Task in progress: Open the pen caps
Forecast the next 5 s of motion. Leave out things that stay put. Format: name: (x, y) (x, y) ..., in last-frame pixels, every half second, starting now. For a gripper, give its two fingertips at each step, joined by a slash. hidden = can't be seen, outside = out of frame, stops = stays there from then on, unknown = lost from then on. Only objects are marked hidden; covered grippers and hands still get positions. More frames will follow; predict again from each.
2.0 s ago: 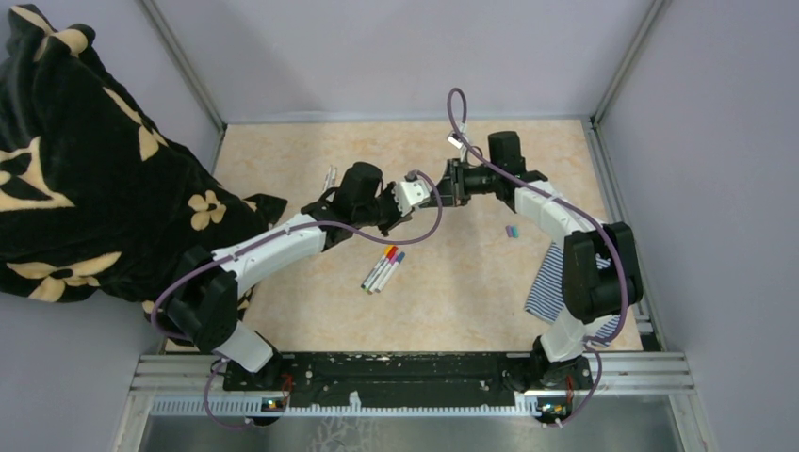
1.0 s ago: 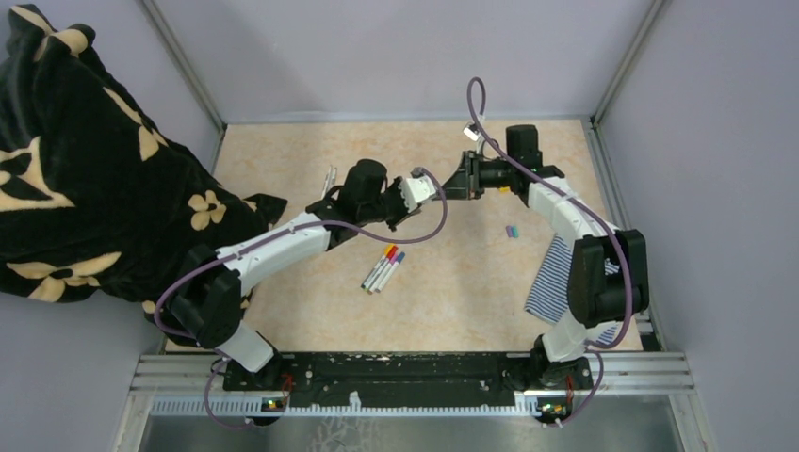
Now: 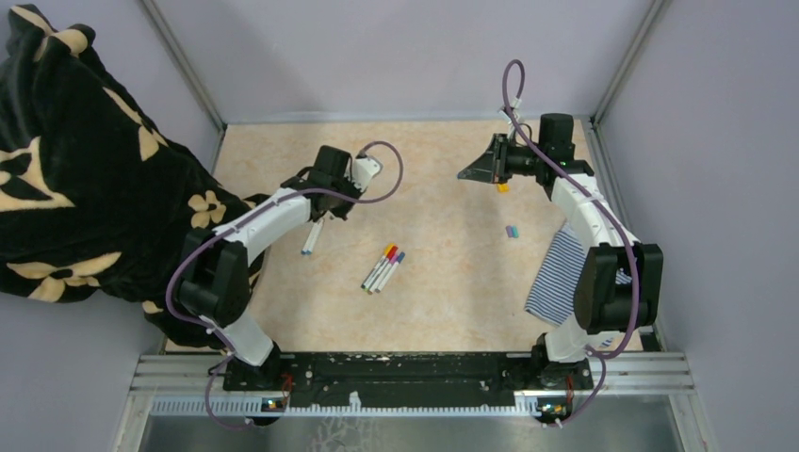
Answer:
white marker with blue end: hidden (311, 214) (303, 222) (298, 230) (301, 232) stops
robot's left gripper: (349, 206)/(351, 208) (317, 216)/(319, 216) (306, 222)/(308, 222) (303, 233)/(304, 234) (307, 235)/(309, 235) (308, 234)/(309, 234) (307, 234)/(310, 234) (305, 233)/(310, 233) (302, 233)/(310, 232) (293, 225)/(313, 225) (282, 210)/(308, 216)
robot's right gripper: (460, 174)/(461, 174) (460, 177)/(461, 177) (460, 177)/(461, 177) (461, 176)/(461, 176) (461, 176)/(461, 176) (461, 176)/(462, 176) (461, 176)/(462, 176) (461, 176)/(462, 176) (461, 176)/(462, 176) (488, 179)/(489, 179) (516, 202)/(517, 203)

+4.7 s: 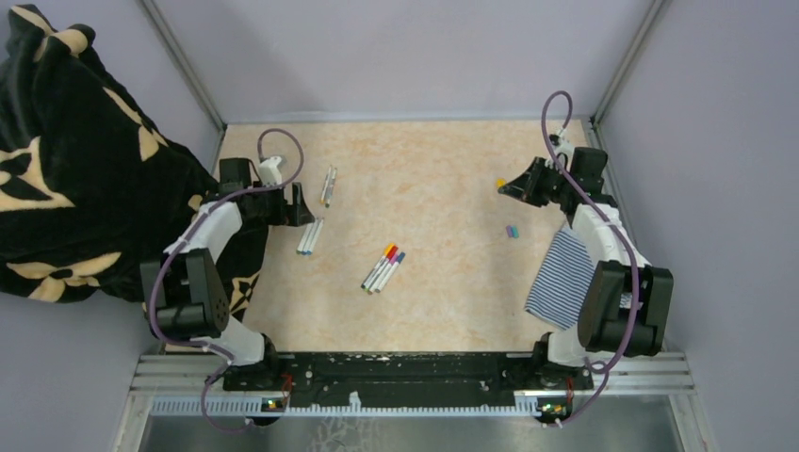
robot's left gripper: (287, 217)/(313, 218) (282, 215)/(308, 226) (292, 228)/(315, 245) (295, 229)/(317, 246) (295, 230)/(317, 247) (296, 230)/(317, 248) (296, 230)/(317, 248) (296, 229)/(317, 248) (296, 229)/(317, 248) (299, 232)/(319, 249) (326, 241)/(345, 263)
robot's right gripper: (503, 189)/(504, 190) (525, 209)/(526, 210) (526, 219)/(527, 220) (522, 223)/(523, 224) (520, 222)/(523, 224) (518, 221)/(523, 225) (517, 222)/(523, 226) (516, 224)/(523, 228) (516, 225)/(523, 229) (516, 218)/(526, 223) (503, 195)/(528, 199)

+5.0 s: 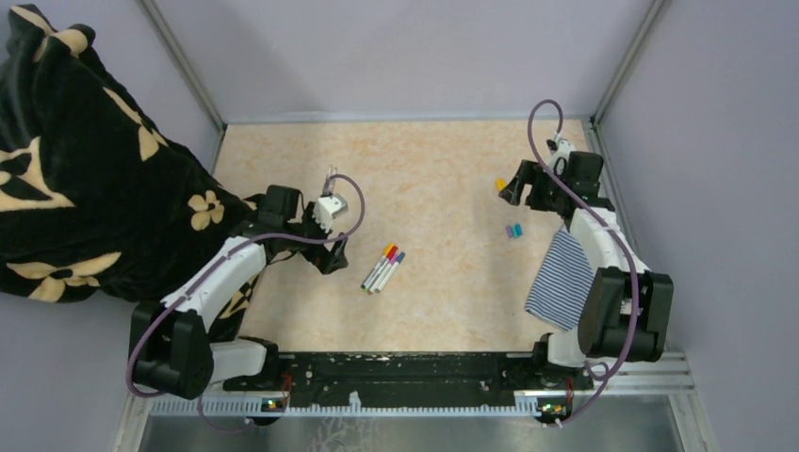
white marker with yellow tip: (375, 270) (375, 270) (375, 270) (373, 268) (370, 265) (368, 262) (363, 256) (357, 257) (365, 242) (378, 249) (379, 261)
yellow pen cap: (388, 248) (388, 248) (388, 248) (387, 248) (385, 247) hidden hidden (376, 243) (385, 230) (403, 237) (405, 249)
robot's left gripper: (327, 241)/(347, 263) (349, 239)/(369, 259) (361, 243)/(380, 261) (364, 246)/(380, 262) (365, 245)/(379, 259) (371, 245)/(380, 255) (376, 247)/(376, 247) (371, 248)/(371, 248) (382, 232)/(382, 232) (395, 243)/(395, 243) (397, 257)/(397, 257)
robot's right gripper: (501, 193)/(526, 197) (490, 176)/(517, 174) (489, 181)/(517, 179) (489, 181)/(516, 179) (489, 181)/(516, 178) (489, 181)/(515, 178) (486, 181)/(512, 178) (466, 190)/(487, 184) (450, 205)/(462, 192) (426, 250)/(426, 219) (415, 268)/(413, 237)

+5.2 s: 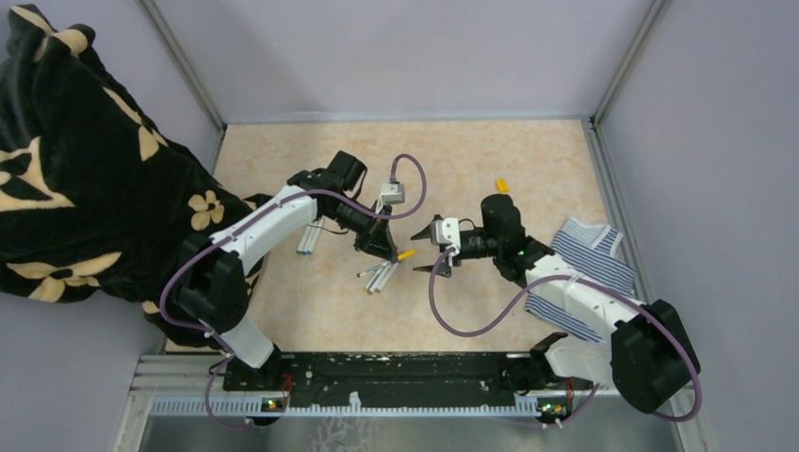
yellow pen cap: (406, 255) (407, 257) (408, 260) (409, 261) (410, 260) (410, 261) (410, 258) (411, 254) (412, 250) (417, 248) (424, 241)
robot's left gripper: (397, 259)/(397, 259) (398, 262)/(398, 262) (399, 264)/(399, 264) (399, 265)/(398, 268) (389, 257)/(388, 273) (389, 259)/(389, 270) (387, 264)/(387, 274) (385, 263)/(385, 263) (384, 258)/(384, 258) (387, 261)/(387, 261) (366, 262)/(366, 262)
robot's right gripper: (412, 267)/(410, 240) (408, 262)/(407, 243) (407, 266)/(406, 254) (407, 263)/(407, 261) (410, 259)/(410, 257) (410, 262)/(410, 260) (411, 256)/(411, 254) (411, 252)/(411, 251) (411, 247)/(411, 245) (415, 249)/(415, 248) (424, 241)/(424, 240)

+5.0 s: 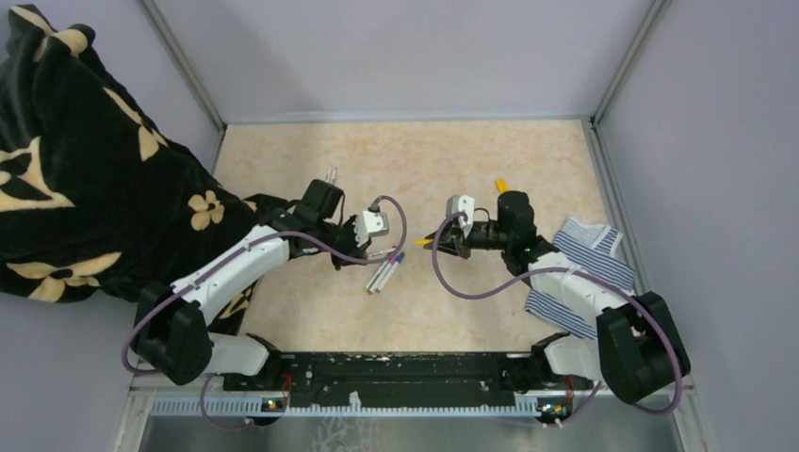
white marker with yellow tip: (371, 256) (358, 245) hidden (315, 184) (317, 184) (321, 185) stops
yellow pen cap: (424, 241) (424, 239) (426, 236) (426, 236) (426, 235) (426, 235) (426, 235) (426, 234) (428, 229) stops
uncapped white marker with grey end: (331, 187) (331, 187) (331, 187) (331, 187) (331, 187) (333, 187) (338, 187) (350, 188) (364, 188) hidden hidden
robot's left gripper: (368, 262)/(368, 262) (345, 232)/(345, 232) (327, 201)/(327, 201) (318, 192)/(318, 192) (319, 187)/(319, 187) (317, 187)/(319, 187) (319, 189)/(323, 189) (313, 186)/(328, 184) (332, 167)/(360, 175) (345, 183)/(372, 195) (345, 180)/(371, 192)
robot's right gripper: (424, 242)/(424, 240) (426, 238)/(427, 236) (427, 235)/(427, 233) (427, 235)/(427, 233) (427, 234)/(427, 232) (427, 234)/(427, 232) (427, 234)/(427, 232) (427, 234)/(427, 232) (429, 231)/(429, 229) (434, 223)/(434, 222) (434, 223)/(435, 221)

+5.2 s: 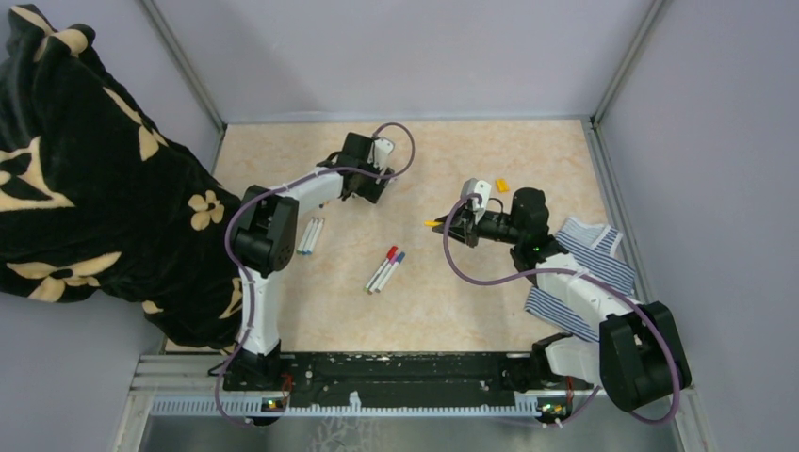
yellow pen cap: (431, 224) (432, 225) (432, 225) (432, 225) (432, 224) (433, 222) (453, 201) (494, 178) hidden hidden (507, 184)
uncapped white marker with grey end: hidden (368, 186) (348, 185) (334, 184) stops
robot's left gripper: (357, 181)/(378, 194) (370, 186)/(370, 186) (341, 184)/(341, 184) (331, 184)/(334, 184) (329, 186)/(335, 187) (326, 181)/(336, 182) (302, 164)/(334, 171) (271, 194)/(304, 202) (294, 226)/(321, 242) stops
robot's right gripper: (434, 223)/(435, 221) (434, 223)/(435, 222) (434, 224)/(434, 222) (434, 224)/(434, 222) (434, 224)/(434, 222) (434, 223)/(434, 222) (455, 200)/(456, 199) (495, 180)/(496, 180) (516, 172)/(518, 172) (516, 173)/(517, 174) (515, 182)/(516, 182)

